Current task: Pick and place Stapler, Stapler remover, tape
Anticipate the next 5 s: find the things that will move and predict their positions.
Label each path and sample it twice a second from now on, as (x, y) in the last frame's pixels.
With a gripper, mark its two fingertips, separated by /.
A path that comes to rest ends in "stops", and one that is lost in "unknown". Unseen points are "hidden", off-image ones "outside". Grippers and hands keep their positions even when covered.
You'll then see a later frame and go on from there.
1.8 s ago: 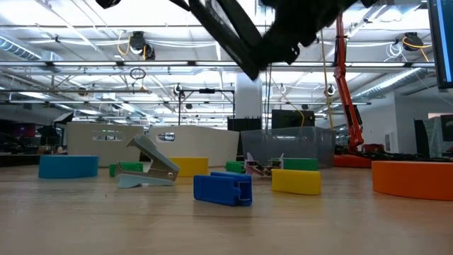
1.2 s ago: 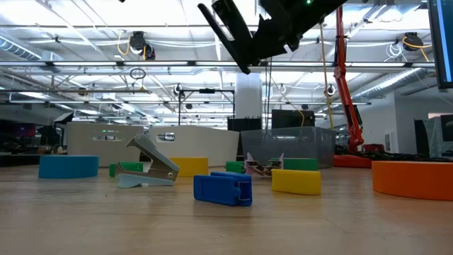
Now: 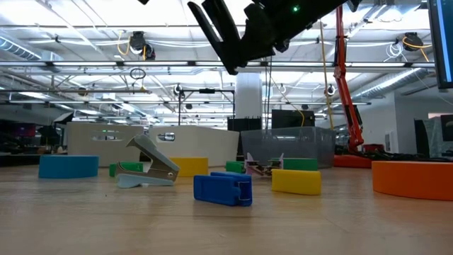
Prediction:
robot's left gripper: outside outside outside (179, 9)/(186, 4) (180, 24)/(187, 18) (173, 31)/(181, 26) (173, 36)/(181, 31) (168, 41)/(183, 32) (175, 29)/(196, 13) (187, 24)/(208, 7) (196, 23)/(206, 15)
robot's right gripper: (229, 60)/(234, 61) (231, 65)/(237, 65) (234, 69)/(238, 68) (230, 65)/(233, 66) stops

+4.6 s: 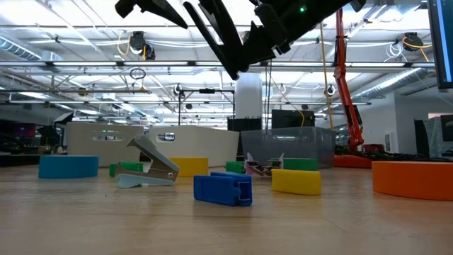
black stapler: (217, 35) (217, 35) (217, 35) (201, 40) (155, 45) (117, 74) (109, 89) (109, 101) (102, 110) (93, 119) (97, 124)
robot's left gripper: (189, 27)/(210, 10) (197, 23)/(205, 16) (202, 25)/(206, 23) (190, 27)/(193, 25) (129, 36)/(132, 35) (102, 63)/(106, 63) (93, 75)/(97, 76) (97, 90)/(101, 91) (86, 98)/(90, 98) (78, 102)/(82, 103) (81, 108)/(85, 109)
robot's right gripper: (230, 64)/(234, 65) (229, 62)/(233, 63) (227, 59)/(231, 60) (224, 56)/(232, 59) (244, 84)/(248, 82) (246, 92)/(251, 88) (265, 110)/(267, 104) (269, 114)/(270, 107) (263, 86)/(264, 84) (289, 63)/(291, 63) (296, 68)/(298, 67)

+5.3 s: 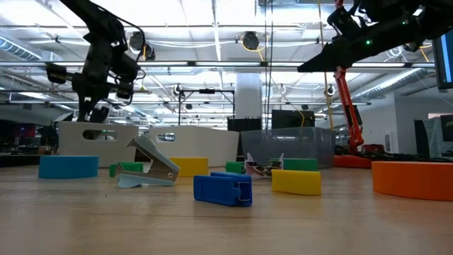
black stapler: (95, 126) (96, 136) (97, 140) hidden hidden hidden hidden hidden hidden hidden hidden
robot's left gripper: (80, 110)/(84, 111) (79, 120)/(83, 121) (83, 129)/(86, 130) (76, 128)/(91, 131) (102, 99)/(113, 100) (139, 81)/(146, 79) (190, 37)/(196, 30) (182, 34)/(188, 28) (181, 39)/(187, 33) (154, 77)/(161, 72) (126, 86)/(132, 80)
robot's right gripper: (297, 70)/(299, 69) (297, 71)/(299, 70) (297, 71)/(300, 70) (297, 71)/(300, 70) (297, 70)/(299, 68) (296, 66)/(298, 64) (298, 71)/(302, 67) (324, 57)/(322, 59) (355, 57)/(350, 64) (361, 54)/(355, 64) (351, 55)/(346, 69)

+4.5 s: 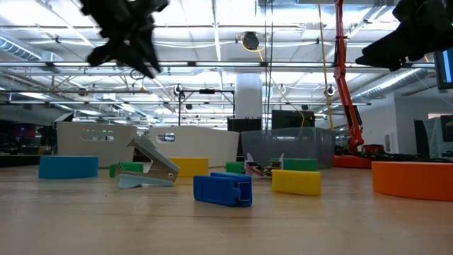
small green stapler: (127, 169) (127, 169) (127, 169) (127, 169) (127, 169) (127, 169) (127, 169) (127, 169) (127, 169) (130, 145) (134, 105)
robot's left gripper: (154, 77)/(161, 72) (126, 86)/(132, 80) (83, 101)/(85, 96) (119, 114)/(118, 108) (139, 135)/(135, 132) (143, 149)/(140, 147) (143, 149)/(141, 147) (146, 150)/(136, 146) (137, 172)/(123, 173) (129, 178)/(122, 178) (146, 137)/(144, 136)
robot's right gripper: (361, 54)/(355, 64) (351, 55)/(346, 69) (351, 55)/(346, 69) (350, 48)/(345, 63) (349, 42)/(344, 57) stops

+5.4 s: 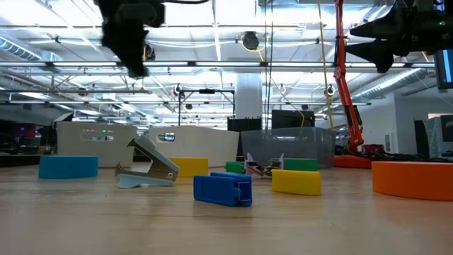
small green stapler: (138, 72) (127, 92) (115, 111) (108, 123) hidden hidden hidden hidden hidden hidden hidden
robot's left gripper: (139, 77)/(141, 76) (108, 86)/(112, 87) (103, 119)/(105, 120) (110, 134)/(112, 135) (115, 145)/(117, 146) (120, 146)/(122, 148) (118, 146)/(123, 148) (117, 129)/(124, 131) (139, 101)/(146, 98) (144, 84)/(152, 76) (175, 49)/(187, 30)

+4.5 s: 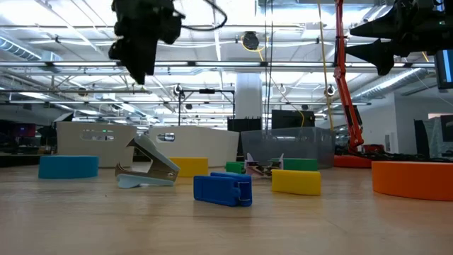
robot's left gripper: (144, 84)/(152, 76) (175, 49)/(187, 30) (160, 52)/(171, 38) (132, 50)/(138, 33) (109, 62)/(112, 45) (102, 64)/(103, 47) (101, 64)/(101, 47) (101, 64)/(101, 47) (101, 64)/(101, 47) (105, 65)/(104, 50) (103, 71)/(101, 57)
robot's right gripper: (349, 35)/(344, 52) (351, 32)/(344, 49) outside/(333, 13) outside/(302, 13) (266, 13)/(260, 34) (243, 74)/(244, 91) (240, 110)/(247, 126) (230, 103)/(238, 120) (234, 97)/(241, 108) (230, 114)/(240, 124) (232, 143)/(242, 148)

